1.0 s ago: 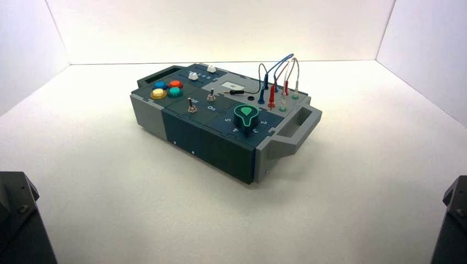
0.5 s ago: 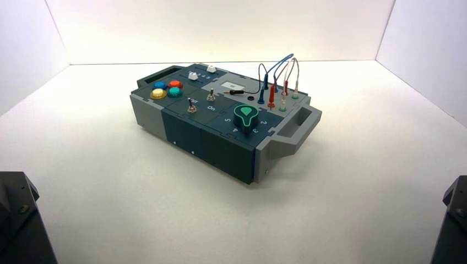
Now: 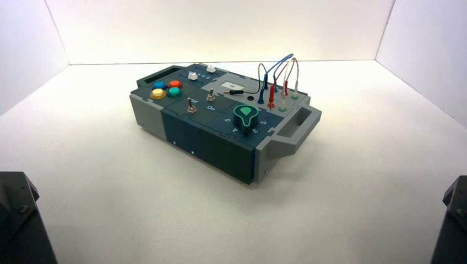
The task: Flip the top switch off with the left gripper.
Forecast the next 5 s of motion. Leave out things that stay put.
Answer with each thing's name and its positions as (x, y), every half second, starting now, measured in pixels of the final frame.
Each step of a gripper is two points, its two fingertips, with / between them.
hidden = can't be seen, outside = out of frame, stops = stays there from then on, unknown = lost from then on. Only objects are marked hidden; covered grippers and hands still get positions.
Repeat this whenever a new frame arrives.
left gripper: outside outside outside outside outside (162, 22)/(166, 19) (198, 59)/(201, 57) (201, 80)/(205, 78) (213, 85)/(217, 84) (217, 92)/(221, 90) (220, 95)/(224, 93)
right gripper: outside (332, 20)/(334, 25) (309, 51)/(311, 55) (286, 82)/(288, 86) (263, 114)/(265, 116) (268, 115)/(270, 117) stops

